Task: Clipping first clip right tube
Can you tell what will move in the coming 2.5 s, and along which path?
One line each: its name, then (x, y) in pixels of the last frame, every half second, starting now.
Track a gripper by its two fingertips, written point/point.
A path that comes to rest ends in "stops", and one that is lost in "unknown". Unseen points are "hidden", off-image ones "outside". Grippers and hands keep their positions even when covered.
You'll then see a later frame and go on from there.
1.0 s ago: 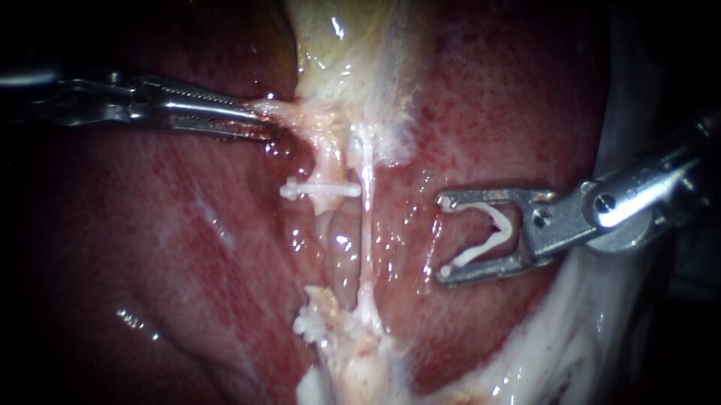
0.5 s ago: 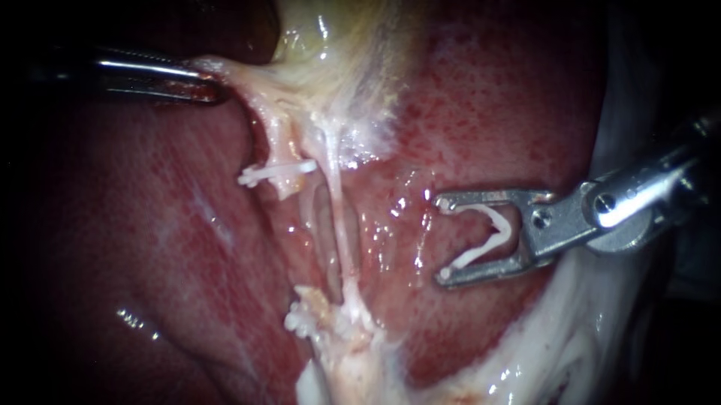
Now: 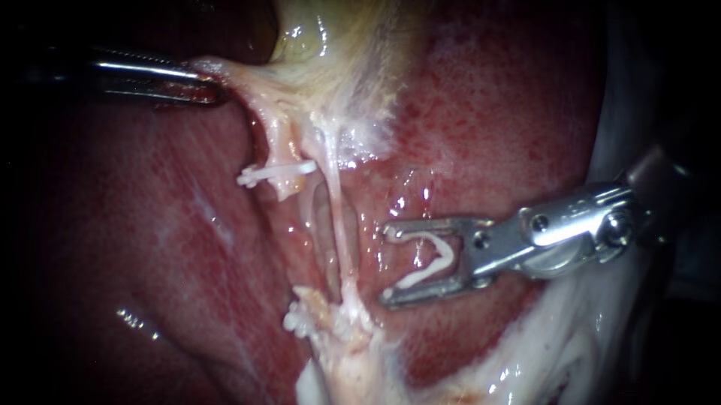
white surgical clip: (424, 262) (389, 264) (377, 279) (365, 294) (365, 296) (354, 299)
right gripper: (384, 231)/(383, 299) (353, 237)/(347, 299) (339, 252)/(336, 314) (326, 267)/(324, 329) (324, 271)/(327, 331) (313, 296)/(312, 322)

